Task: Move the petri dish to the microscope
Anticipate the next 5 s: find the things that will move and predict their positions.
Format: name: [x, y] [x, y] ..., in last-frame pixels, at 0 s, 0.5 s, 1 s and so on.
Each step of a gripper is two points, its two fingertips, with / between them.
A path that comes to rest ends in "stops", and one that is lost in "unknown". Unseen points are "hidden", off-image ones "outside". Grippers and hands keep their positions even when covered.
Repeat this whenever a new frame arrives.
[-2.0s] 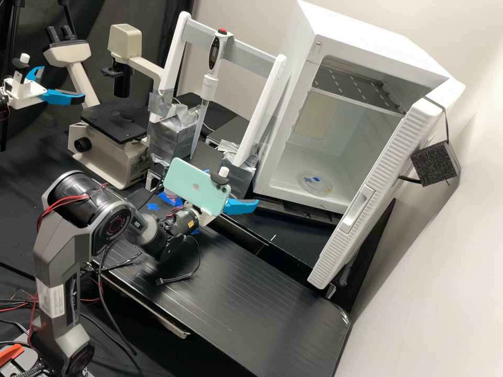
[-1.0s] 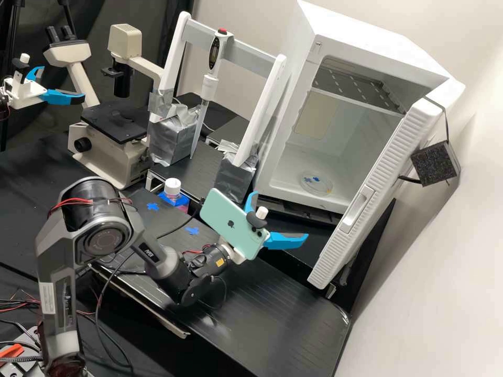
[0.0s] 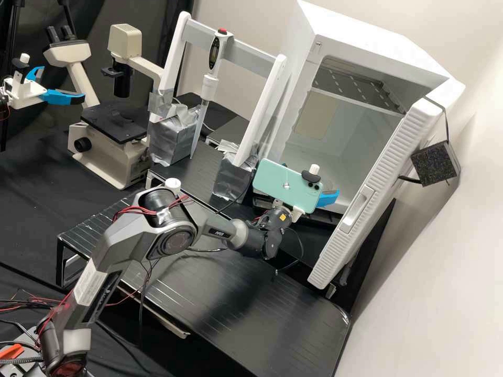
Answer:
robot's right gripper: [341, 195]/[285, 166] [354, 202]/[300, 176] [356, 202]/[303, 172] [359, 189]/[304, 159] [349, 179]/[295, 152] [347, 189]/[295, 161] [341, 193]/[290, 166] [351, 198]/[299, 170] [340, 188]/[314, 174] stops

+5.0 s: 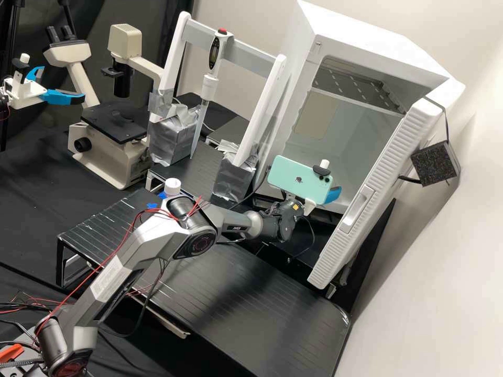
clear petri dish with blue mark: hidden hidden hidden hidden [303, 193] [269, 199] [202, 159] [137, 118] [100, 96] [95, 90] [100, 86]
robot's right gripper: [338, 187]/[312, 174] [338, 187]/[312, 174] [340, 187]/[313, 174] [339, 183]/[311, 169] [320, 198]/[290, 183] [288, 204]/[257, 188] [226, 163]/[190, 154] [160, 116]/[119, 117] [119, 89]/[79, 93] [122, 90]/[82, 92] [125, 82]/[85, 84]

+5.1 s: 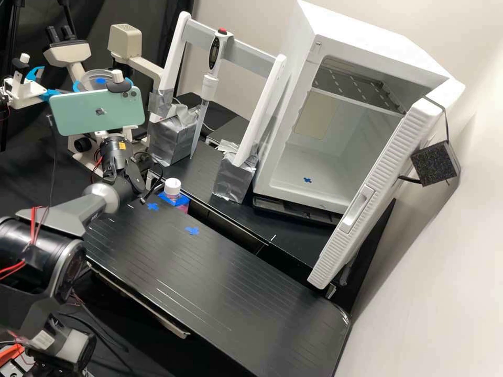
clear petri dish with blue mark: [101, 85] [105, 96] hidden hidden hidden hidden hidden hidden [112, 113] stops
robot's right gripper: [126, 80]/[86, 82] [127, 92]/[91, 91] [125, 100]/[91, 100] [128, 107]/[95, 106] [129, 110]/[98, 108] [127, 110]/[96, 109] [126, 108]/[96, 108] [132, 109]/[102, 108] [128, 106]/[99, 105] [143, 107]/[83, 107] [142, 109]/[82, 108]

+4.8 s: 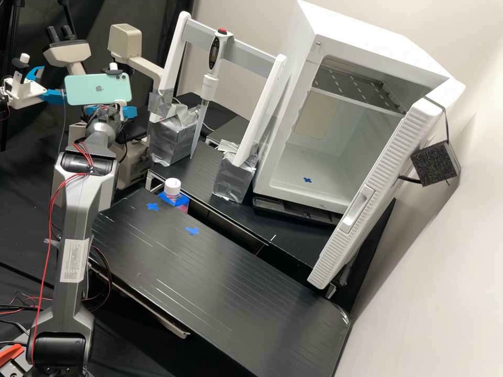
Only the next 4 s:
robot's right gripper: [143, 107]/[83, 107] [139, 114]/[77, 110] [128, 116]/[58, 111] [151, 148]/[75, 139] [196, 207]/[130, 177] [199, 219]/[137, 180] [220, 230]/[174, 185] [259, 194]/[211, 139] [248, 183]/[194, 136]

